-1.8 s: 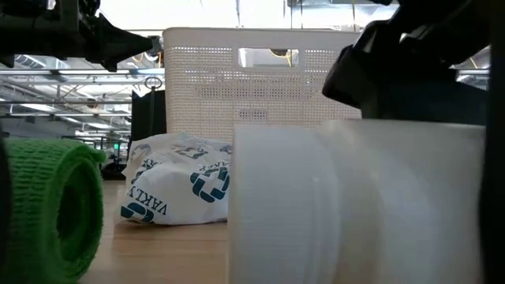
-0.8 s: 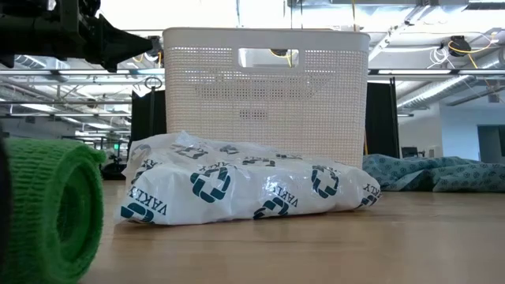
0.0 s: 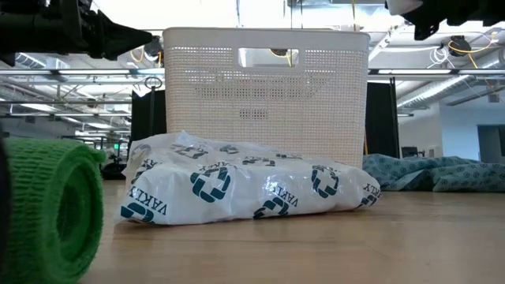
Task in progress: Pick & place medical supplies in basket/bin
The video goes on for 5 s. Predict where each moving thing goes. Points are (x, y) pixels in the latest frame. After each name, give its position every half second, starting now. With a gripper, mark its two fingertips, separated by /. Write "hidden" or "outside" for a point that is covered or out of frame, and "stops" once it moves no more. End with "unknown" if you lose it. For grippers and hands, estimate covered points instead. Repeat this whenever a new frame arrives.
robot's right gripper: outside/(390, 4) outside (287, 28)/(286, 31) (273, 100)/(268, 100) (269, 114)/(266, 114) (259, 135)/(258, 135) (271, 162)/(271, 161) (271, 172)/(272, 171) (269, 176)/(270, 173) (262, 144)/(264, 141) outside

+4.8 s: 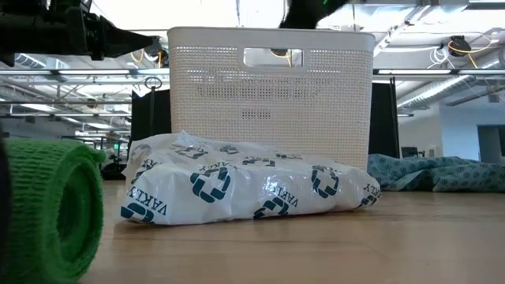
white Vakly package with teal logos: (245, 182) (245, 182) (245, 182) (245, 182) (245, 182) (245, 182) (245, 182) (245, 182) (245, 182) (236, 180) (193, 150)
robot's left gripper: (153, 39)/(153, 39) (154, 44)/(153, 44) (154, 44)/(153, 43) (154, 45)/(153, 44) (154, 36)/(153, 35) outside outside (182, 53)/(184, 24) (196, 132)/(205, 127) (193, 163)/(198, 163) (173, 152)/(172, 152)
robot's right gripper: (266, 61)/(265, 63) outside (388, 14)/(388, 14) (382, 53)/(382, 53) (386, 55)/(386, 55) (388, 46)/(388, 46) stops

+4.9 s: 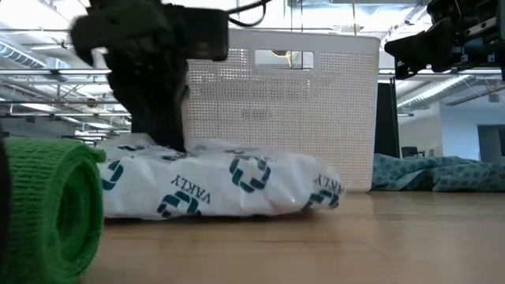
white Vakly package with teal logos: (204, 180) (162, 62) hidden (79, 3) hidden (280, 69) hidden hidden hidden hidden hidden
robot's left gripper: (178, 162)/(177, 162) (156, 7)/(156, 7) outside outside outside (256, 49)/(256, 49) (257, 120)/(257, 120) (255, 111)/(258, 110) (247, 87)/(251, 86) (189, 31)/(189, 31) (165, 88)/(165, 88)
robot's right gripper: (386, 48)/(386, 48) (386, 48)/(386, 48) (387, 47)/(387, 47) (387, 48)/(387, 48) (385, 49)/(385, 49) (385, 50)/(385, 50) (387, 60)/(387, 60) (386, 59)/(386, 59) (386, 60)/(386, 60) (379, 72)/(379, 72) (374, 65)/(374, 65)

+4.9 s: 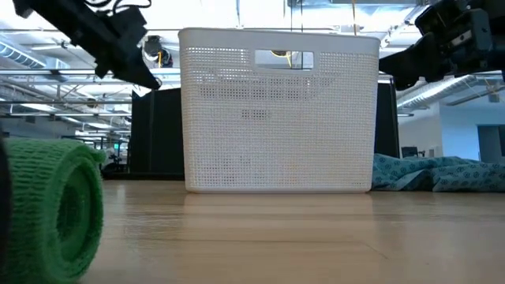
white mesh basket: (279, 110) (269, 110) stops
robot's left gripper: (161, 87)/(161, 87) (181, 96)/(181, 96) (165, 97)/(165, 97) (141, 37)/(141, 37) (122, 37)/(122, 37) (112, 2)/(112, 2) outside (21, 29)/outside outside outside outside
robot's right gripper: (376, 66)/(376, 66) (361, 76)/(361, 76) (363, 78)/(363, 78) (367, 76)/(367, 76) (367, 76)/(367, 76) (367, 76)/(367, 76) (367, 76)/(367, 76) (366, 71)/(366, 71) (365, 66)/(365, 66) stops

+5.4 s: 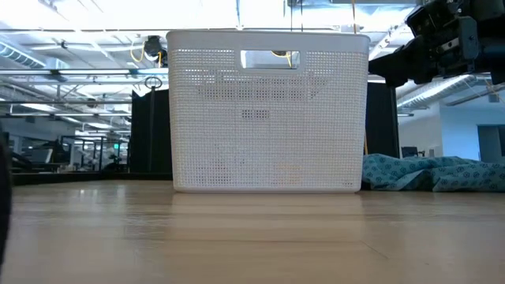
robot's left gripper: outside outside outside (244, 37)/(245, 34) (270, 132)/(272, 131) (263, 160)/(267, 157) (265, 139)/(274, 133) (239, 17)/(237, 12) (165, 1)/(165, 1) (135, 22)/(135, 22) (125, 43)/(125, 43)

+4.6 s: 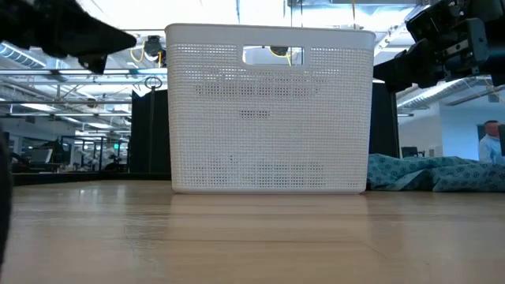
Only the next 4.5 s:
black bandage roll: (3, 204) (3, 204) (3, 204) (3, 204) (3, 204) (3, 204) (6, 204) (21, 206) hidden hidden
robot's left gripper: (133, 37)/(133, 37) (122, 41)/(122, 41) (124, 44)/(124, 44) outside outside outside outside outside outside outside

